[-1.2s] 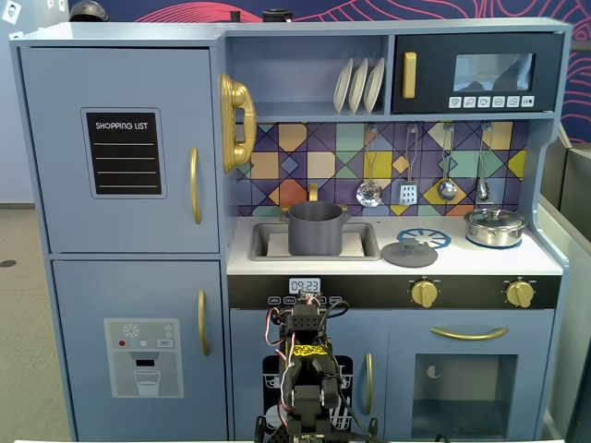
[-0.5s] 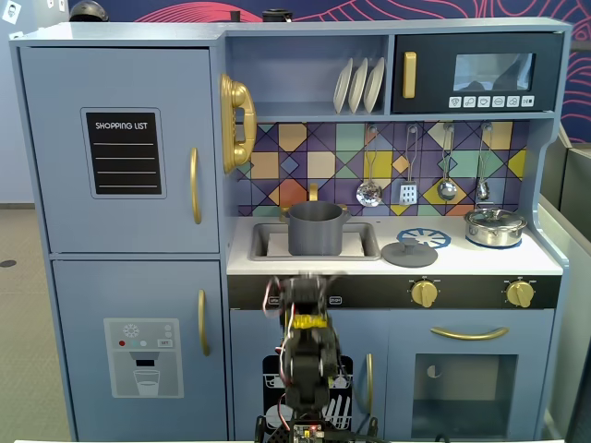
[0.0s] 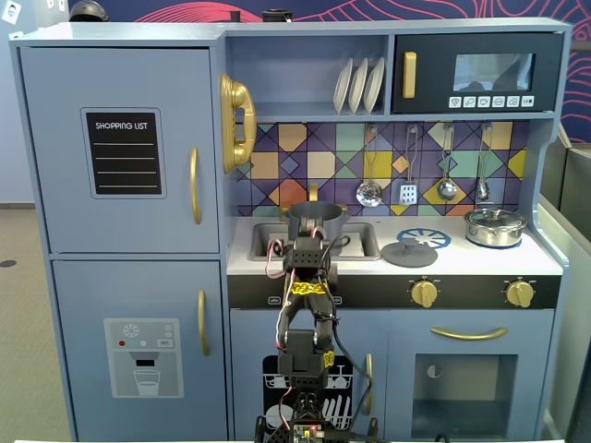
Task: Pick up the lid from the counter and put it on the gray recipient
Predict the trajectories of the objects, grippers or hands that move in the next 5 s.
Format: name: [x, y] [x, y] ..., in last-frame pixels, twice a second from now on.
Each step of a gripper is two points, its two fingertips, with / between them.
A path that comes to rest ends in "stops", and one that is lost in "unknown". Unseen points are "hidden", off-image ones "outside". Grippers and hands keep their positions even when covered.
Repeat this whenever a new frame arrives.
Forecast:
gray pot lid: [409, 253] [409, 253] [409, 253] [409, 253] [409, 253] [409, 253] [410, 253] [408, 246] [377, 217] [339, 199] [315, 200]
black robot gripper: [308, 256]/[318, 256] [345, 248]/[360, 247] [381, 240]/[402, 238] [395, 243]/[418, 240] [401, 247]/[426, 245] [404, 247]/[427, 245] [404, 246]/[419, 246] [402, 239]/[413, 239] [371, 210]/[382, 210] [334, 193]/[345, 193] [310, 193]/[321, 193]

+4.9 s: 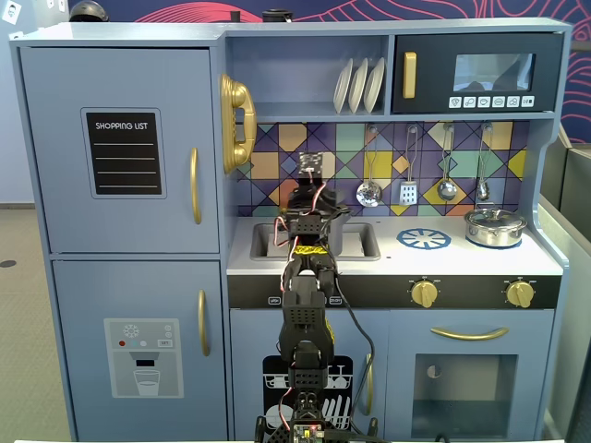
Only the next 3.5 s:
black robot gripper: [309, 191]/[320, 191] [310, 199]/[321, 199] [310, 201]/[322, 201] [309, 202]/[328, 202] [309, 202]/[332, 202] [307, 202]/[330, 202] [306, 253]/[322, 253] [306, 308]/[315, 308]

